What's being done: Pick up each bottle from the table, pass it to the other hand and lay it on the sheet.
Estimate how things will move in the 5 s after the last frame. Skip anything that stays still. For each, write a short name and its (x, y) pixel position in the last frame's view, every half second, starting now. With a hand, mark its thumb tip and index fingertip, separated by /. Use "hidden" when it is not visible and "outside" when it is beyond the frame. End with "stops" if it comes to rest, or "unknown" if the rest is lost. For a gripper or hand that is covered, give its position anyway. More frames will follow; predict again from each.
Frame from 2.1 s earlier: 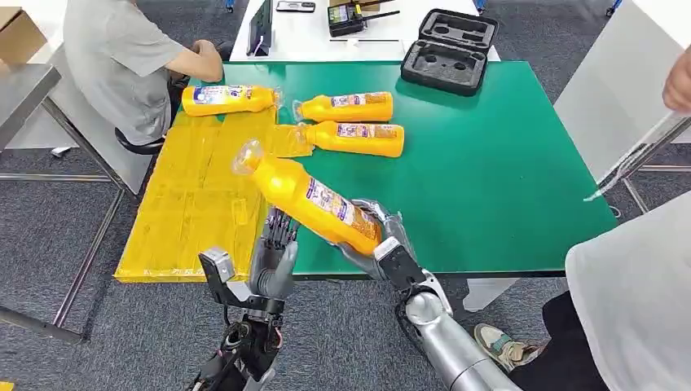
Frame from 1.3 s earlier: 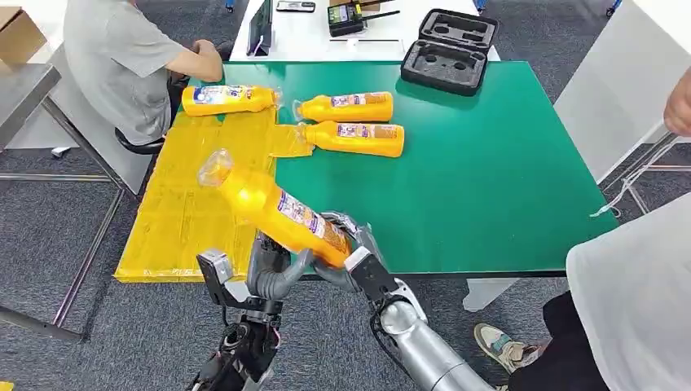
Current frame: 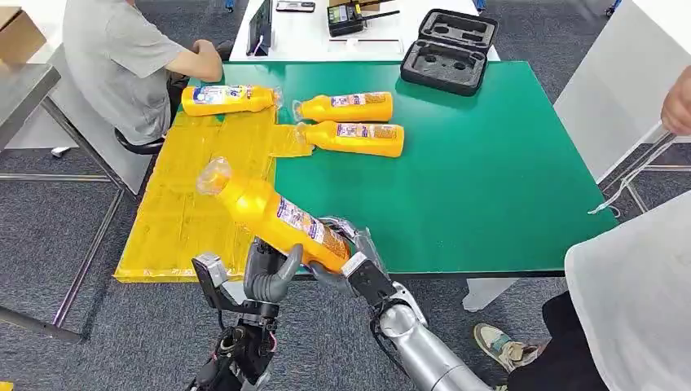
orange juice bottle: (278, 219) (281, 219) (279, 216) (270, 203) (264, 189) (235, 176) (206, 162) (217, 171) (222, 177) (236, 198) (239, 219)
left robot hand: (298, 245)/(265, 218) (302, 246)/(267, 216) (302, 243)/(263, 215) (294, 231)/(247, 206) (275, 217)/(244, 167) (244, 203)/(216, 155) (212, 190)/(189, 143) (221, 195)/(216, 149) (223, 201)/(222, 156) (233, 218)/(241, 176) (233, 239)/(246, 199)
right robot hand: (310, 265)/(317, 220) (309, 269)/(324, 211) (308, 277)/(331, 209) (311, 283)/(331, 214) (314, 282)/(337, 215) (310, 281)/(334, 215) (307, 281)/(331, 216) (303, 280)/(329, 213) (302, 279)/(327, 213) stops
seated person's right hand: (194, 45)/(206, 46) (193, 45)/(206, 46) (192, 42)/(206, 42) (192, 34)/(207, 41) (193, 62)/(206, 67) stops
operator's left hand with red bracelet: outside outside outside outside (670, 138)/(641, 149) (606, 154)/(577, 167) (542, 170)/(512, 184) (507, 186)/(485, 203) (486, 206)/(459, 219) (479, 210)/(452, 223) (465, 217)/(439, 230)
operator's right hand: (689, 91)/(666, 110) (689, 89)/(668, 108) (689, 89)/(667, 108) (689, 88)/(669, 105) (689, 84)/(673, 101) (689, 84)/(677, 99) (689, 84)/(681, 98) (689, 89)/(685, 102) stops

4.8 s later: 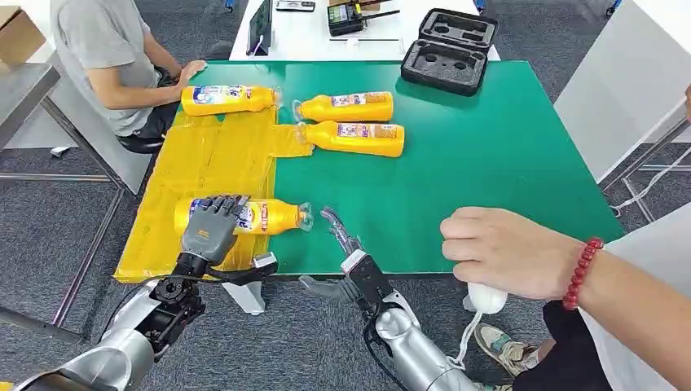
orange juice bottle: (240, 216) (238, 224) (238, 218) (238, 218) (238, 218) (238, 216) (221, 189) (214, 125) stops
orange juice bottle: (352, 138) (352, 138) (352, 138) (352, 138) (352, 138) (352, 138) (352, 138) (352, 138) (360, 156) (356, 199) (353, 233)
left robot hand: (234, 235)/(247, 197) (232, 244)/(245, 203) (232, 245)/(245, 195) (232, 245)/(244, 194) (273, 244)/(244, 188) (276, 245)/(241, 186) (278, 245)/(236, 183) (290, 265)/(249, 208) (281, 264)/(252, 213) (273, 265)/(258, 216) (268, 266)/(264, 217)
right robot hand: (299, 279)/(322, 211) (302, 280)/(325, 213) (303, 279)/(328, 213) (306, 278)/(330, 214) (312, 284)/(337, 220) (318, 283)/(345, 220) (324, 281)/(353, 218) (381, 264)/(441, 211) (401, 265)/(465, 214) (387, 280)/(437, 225) (378, 290)/(413, 231)
seated person's right hand: (190, 65)/(206, 63) (190, 65)/(206, 63) (190, 65)/(206, 63) (190, 65)/(206, 63) (189, 65)/(205, 63) (196, 137)/(201, 144) (186, 171)/(181, 185) (189, 96)/(194, 114) (320, 147)/(314, 165) (284, 87)/(290, 97) (251, 39)/(266, 43)
operator's left hand with red bracelet: (468, 215)/(442, 228) (462, 220)/(436, 234) (470, 226)/(444, 243) (678, 168)/(649, 174) outside outside outside outside outside outside outside
operator's right hand: (689, 91)/(687, 103) (689, 89)/(683, 102) (689, 86)/(680, 102) (689, 84)/(678, 102) (689, 82)/(678, 99) outside outside outside outside outside (688, 48)/(644, 40)

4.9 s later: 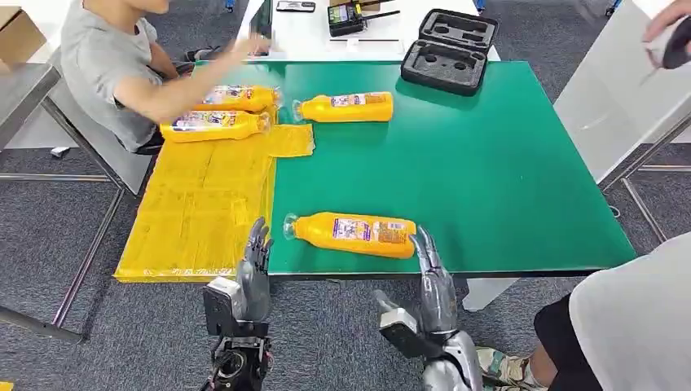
left robot hand: (267, 267)/(262, 218) (271, 265)/(270, 211) (276, 263)/(277, 204) (280, 261)/(281, 199) (298, 256)/(284, 198) (328, 254)/(290, 198) stops
right robot hand: (377, 292)/(413, 233) (383, 283)/(411, 222) (389, 275)/(408, 210) (392, 269)/(404, 203) (390, 267)/(400, 204) (387, 262)/(395, 203) (382, 257)/(389, 198) (379, 253)/(387, 196) (379, 252)/(387, 200) (380, 252)/(387, 205) (381, 249)/(387, 210)
seated person's right hand: (255, 39)/(270, 43) (235, 39)/(250, 41) (215, 40)/(229, 39) (202, 39)/(217, 37) (202, 40)/(217, 38) (204, 43)/(219, 42) stops
operator's right hand: (688, 48)/(645, 39) (688, 52)/(641, 46) (689, 57)/(637, 54) (680, 68)/(625, 64) (661, 85)/(606, 78) (661, 91)/(604, 81) (645, 99)/(593, 86) (630, 105)/(578, 96) (614, 111)/(570, 103) (597, 117)/(563, 109) (599, 89)/(560, 91)

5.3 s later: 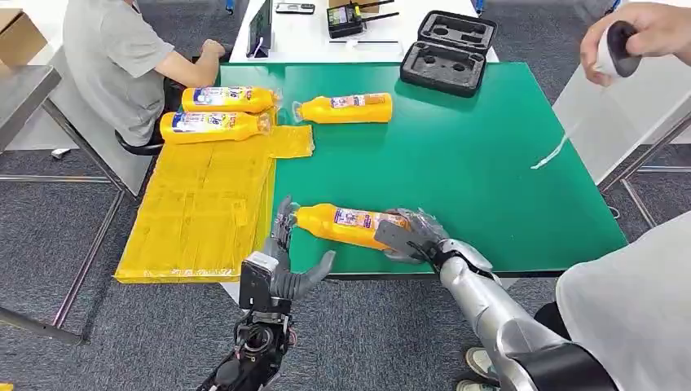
orange juice bottle: (354, 227) (354, 207) (389, 186) (333, 197) (315, 203) (316, 207) (317, 212) (308, 221) (300, 230) stops
left robot hand: (333, 252)/(289, 197) (317, 246)/(270, 195) (309, 244)/(268, 198) (312, 243)/(278, 202) (313, 242)/(276, 207) (309, 244)/(274, 208) (307, 246)/(274, 209) (309, 246)/(273, 214) stops
right robot hand: (382, 251)/(387, 211) (380, 244)/(391, 203) (394, 232)/(419, 199) (353, 248)/(372, 202) (339, 253)/(357, 206) (342, 255)/(358, 208) (344, 259)/(359, 212) (337, 265)/(351, 219) (331, 272)/(342, 226) stops
operator's right hand: (629, 48)/(587, 70) (639, 39)/(596, 64) (687, 70)/(647, 89) (688, 80)/(644, 105) (687, 71)/(635, 99) (683, 76)/(625, 101) (680, 92)/(619, 111) (679, 105)/(619, 123) (678, 118)/(618, 134) (680, 116)/(618, 131) (681, 110)/(620, 127)

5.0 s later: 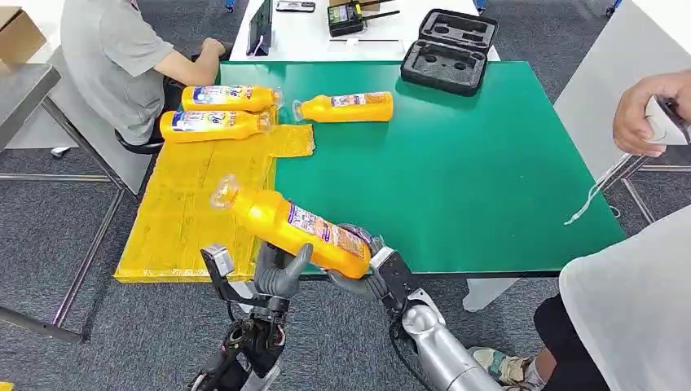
orange juice bottle: (296, 229) (297, 225) (297, 225) (299, 226) (300, 227) (298, 229) (300, 229) (303, 228) (303, 229) (274, 212) (249, 200)
left robot hand: (310, 244)/(269, 217) (310, 244)/(271, 215) (312, 245)/(272, 215) (314, 246)/(274, 216) (314, 246)/(274, 216) (311, 243)/(273, 218) (312, 242)/(275, 217) (316, 243)/(277, 216) (318, 244)/(277, 216) (297, 227)/(245, 212) (277, 215)/(219, 206)
right robot hand: (327, 271)/(337, 226) (327, 268)/(338, 224) (327, 268)/(338, 224) (329, 269)/(340, 224) (330, 270)/(341, 226) (330, 271)/(340, 226) (336, 271)/(346, 221) (345, 271)/(353, 216) (367, 269)/(357, 214) (392, 274)/(377, 216) (410, 287)/(397, 227)
operator's right hand: (681, 110)/(620, 127) (682, 109)/(621, 127) (680, 110)/(620, 126) (678, 105)/(619, 122) (676, 102)/(619, 119) (676, 101)/(619, 119) (677, 95)/(620, 114) (678, 88)/(621, 109) (685, 74)/(632, 96) (688, 59)/(649, 85) (689, 58)/(652, 85)

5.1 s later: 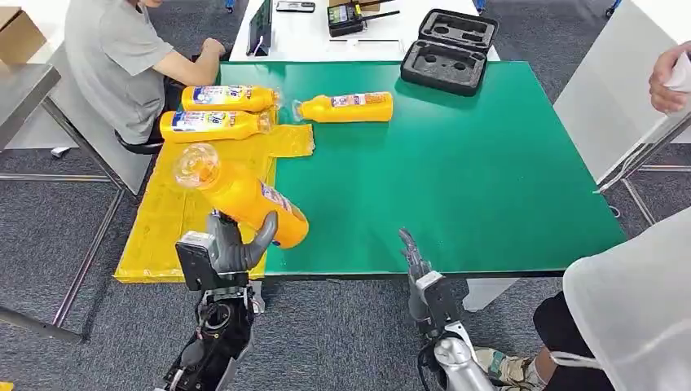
orange juice bottle: (244, 199) (245, 189) (246, 179) (252, 179) (265, 193) (259, 200) (258, 206) (253, 211) (246, 216) (237, 219) (233, 219)
left robot hand: (273, 213)/(214, 205) (265, 208)/(227, 183) (257, 203)/(240, 160) (256, 204)/(255, 154) (266, 215)/(275, 171) (261, 220)/(271, 176) (260, 227)/(270, 184) (255, 232)/(264, 190) (250, 235)/(259, 193) (242, 238)/(252, 196) (239, 239)/(249, 198)
right robot hand: (413, 289)/(401, 230) (409, 290)/(394, 229) (404, 290)/(388, 228) (402, 289)/(384, 227) (403, 285)/(383, 225) (404, 286)/(388, 225) (405, 286)/(389, 225) (405, 287)/(388, 226) (404, 286)/(387, 226) (401, 283)/(385, 224) (399, 282)/(382, 224)
operator's left hand with red bracelet: outside outside outside (590, 187)/(555, 205) (541, 202)/(511, 220) (532, 208)/(503, 228) (510, 216)/(483, 235) (485, 225)/(458, 243) (472, 226)/(445, 244) (465, 222)/(439, 240) (466, 216)/(442, 232)

